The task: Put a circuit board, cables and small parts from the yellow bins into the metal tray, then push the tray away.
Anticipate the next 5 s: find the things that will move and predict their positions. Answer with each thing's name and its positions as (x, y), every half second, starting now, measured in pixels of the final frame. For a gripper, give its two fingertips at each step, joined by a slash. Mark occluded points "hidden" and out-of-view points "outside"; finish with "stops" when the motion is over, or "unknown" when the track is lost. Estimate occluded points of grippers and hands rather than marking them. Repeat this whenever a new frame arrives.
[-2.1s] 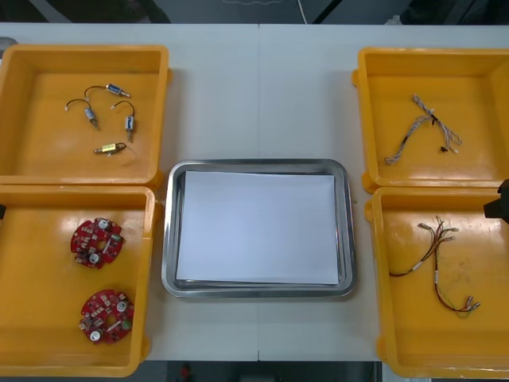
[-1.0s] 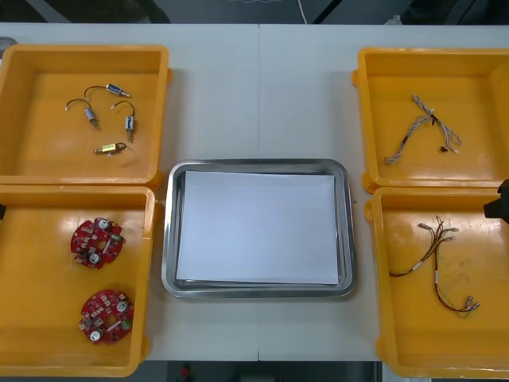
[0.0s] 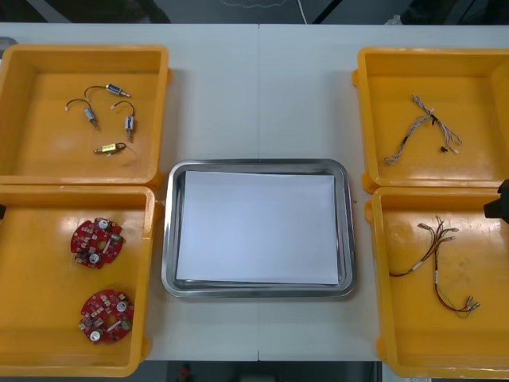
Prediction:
robot's left gripper: (0, 214)/outside (0, 214)/outside (0, 214)/outside (0, 214)/outside (2, 218)/outside (28, 238)/outside (53, 244)/(25, 238) (85, 256)/(60, 247) (101, 263)/(77, 252) (110, 269)/(87, 257) (111, 266)/(88, 256)
robot's right gripper: (486, 212)/outside (486, 212)/outside (486, 212)/outside (486, 212)/outside (488, 210)/outside (489, 238)/outside (469, 255)/(500, 259) (449, 267)/(478, 270) (434, 271)/(460, 274) (423, 276)/(448, 279) (420, 282)/(445, 285)

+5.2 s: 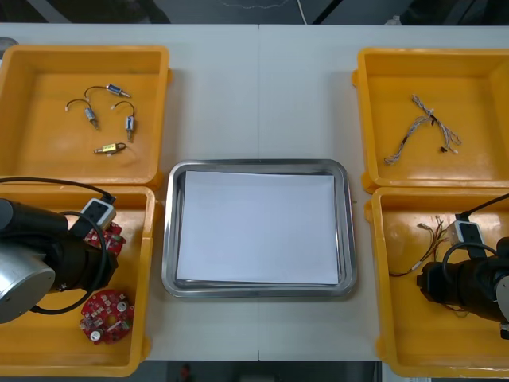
round red circuit board: (98, 243) (104, 244) (89, 244) (60, 229) (94, 209) (155, 217) (195, 233) (206, 247) stops
multicoloured cable harness: (447, 273) (447, 273) (462, 269) (494, 256) (491, 226) (491, 204) (486, 206) (484, 208) (484, 208) (477, 206) (434, 200)
robot's left gripper: (111, 266)/(89, 256) (104, 264)/(97, 261) (88, 265)/(81, 262) (59, 255)/(51, 252) (83, 231)/(76, 227) (151, 242)/(144, 236) (200, 256)/(194, 252) (210, 267)/(204, 263) (218, 276)/(197, 261) (201, 261)/(178, 247) (176, 195)/(149, 187)
robot's right gripper: (420, 282)/(445, 285) (432, 284)/(433, 284) (456, 281)/(456, 281) (488, 267)/(489, 267) (491, 241)/(492, 241) (496, 215)/(496, 215) (488, 220)/(489, 220) (488, 221)/(489, 220) (488, 221)/(489, 220) (487, 219)/(487, 218) (441, 208)/(441, 208)

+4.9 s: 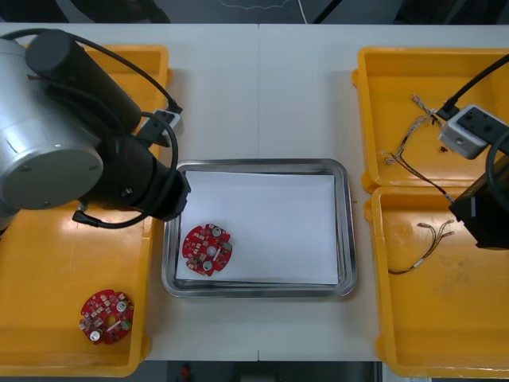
multicoloured cable harness: (449, 199) (375, 204) (319, 216) (297, 235) (288, 247) (285, 251) stops
small silver solenoid: hidden hidden hidden (87, 113) (87, 113) (87, 113) (87, 113) (88, 113) (81, 106) (77, 101) (111, 117)
robot's left gripper: (182, 208)/(155, 198) (143, 161)/(115, 160) (88, 137)/(59, 137) (85, 112)/(58, 117) (85, 104)/(61, 111) (100, 111)/(77, 118) (104, 117)/(82, 123) (97, 117)/(91, 118) (85, 111)/(78, 113) (79, 117)/(71, 117) (104, 100)/(96, 100)
robot's right gripper: (455, 209)/(455, 209) (385, 204)/(386, 204) (323, 216)/(323, 216) (310, 241)/(310, 240) (295, 251)/(295, 251) (295, 260)/(295, 259) (293, 275)/(296, 251) (287, 261)/(291, 235) (300, 241)/(307, 214) (304, 241)/(311, 214) (319, 209)/(329, 181)

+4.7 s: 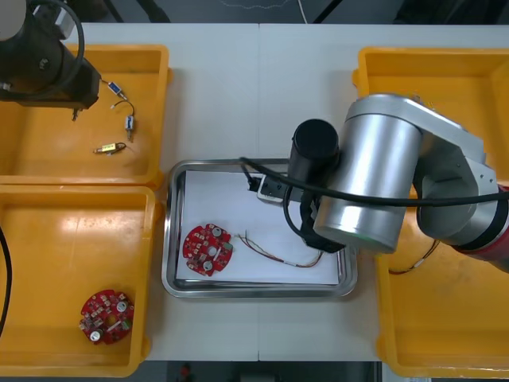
small silver solenoid: (77, 101) (134, 127) (179, 148) hidden hidden hidden (197, 197) stops
robot's left gripper: (83, 107)/(75, 107) (131, 109)/(123, 110) (189, 169)/(182, 168) (198, 201)/(191, 199) (206, 202)/(199, 200) (214, 206)/(191, 199) (208, 195)/(182, 189) (177, 152)/(150, 154) (127, 140)/(101, 134) (104, 142)/(85, 131) (99, 147)/(82, 134)
robot's right gripper: (315, 232)/(323, 204) (323, 189)/(336, 161) (372, 147)/(390, 121) (426, 109)/(452, 90) (458, 103)/(487, 91) (479, 118)/(504, 107) (485, 96)/(506, 84) (477, 97)/(496, 83) (457, 113)/(476, 100) (435, 125)/(454, 115) (430, 124)/(448, 114)

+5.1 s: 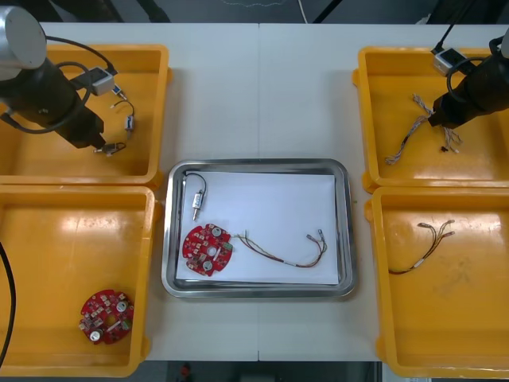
small gold solenoid: (110, 149) (110, 149) (110, 149) hidden hidden (92, 145) (81, 140) (75, 136) stops
grey twisted cable: (438, 124) (438, 124) (438, 124) (437, 125) (454, 113) (475, 97) (490, 83) (498, 56) (472, 60) (387, 88) (328, 140)
grey twisted cable: (409, 138) (409, 138) (409, 138) (409, 138) (418, 131) (429, 123) stops
robot's left gripper: (102, 147)/(84, 134) (110, 152)/(94, 139) (116, 154)/(100, 141) (121, 154)/(107, 143) (117, 151)/(112, 147) (103, 147)/(98, 143) (91, 137)/(83, 135) (84, 133)/(76, 131) (81, 130)/(73, 127) stops
robot's right gripper: (430, 124)/(448, 114) (430, 134)/(447, 124) (429, 136)/(447, 126) (436, 131)/(436, 131) (439, 121)/(439, 121) (478, 103)/(479, 103) (499, 93)/(499, 93) (507, 61)/(507, 60) (488, 68)/(488, 68) (397, 89)/(397, 89) (335, 144)/(335, 144)

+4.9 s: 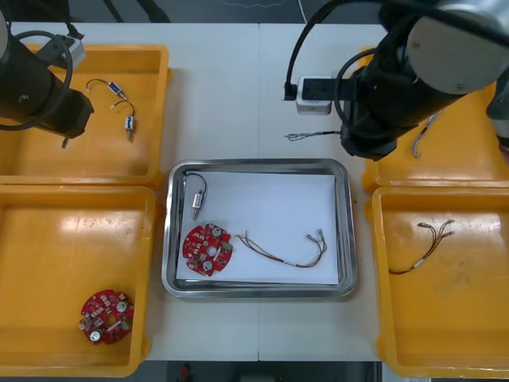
small gold solenoid: (72, 134) (72, 134) (72, 134) (72, 134) (74, 132) (78, 131) (101, 135) (155, 158) (194, 186) (213, 200) (218, 201)
grey twisted cable: (333, 134) (308, 163) (287, 188) (286, 195) stops
robot's left gripper: (79, 130)/(72, 127) (79, 130)/(72, 127) (80, 130)/(72, 127) (80, 130)/(72, 128) (81, 128)/(72, 126) (84, 126)/(75, 124) (106, 129)/(98, 127) (153, 153)/(145, 152) (198, 187)/(190, 188) (222, 196)/(215, 196) (229, 199)/(210, 199)
robot's right gripper: (345, 136)/(345, 135) (303, 165)/(303, 165) (291, 187)/(291, 186) (290, 196)/(290, 195) (291, 210)/(288, 185) (306, 213)/(303, 186) (313, 185)/(313, 155) (369, 160)/(380, 130) (436, 157)/(459, 136) (485, 186)/outside (490, 209)/outside

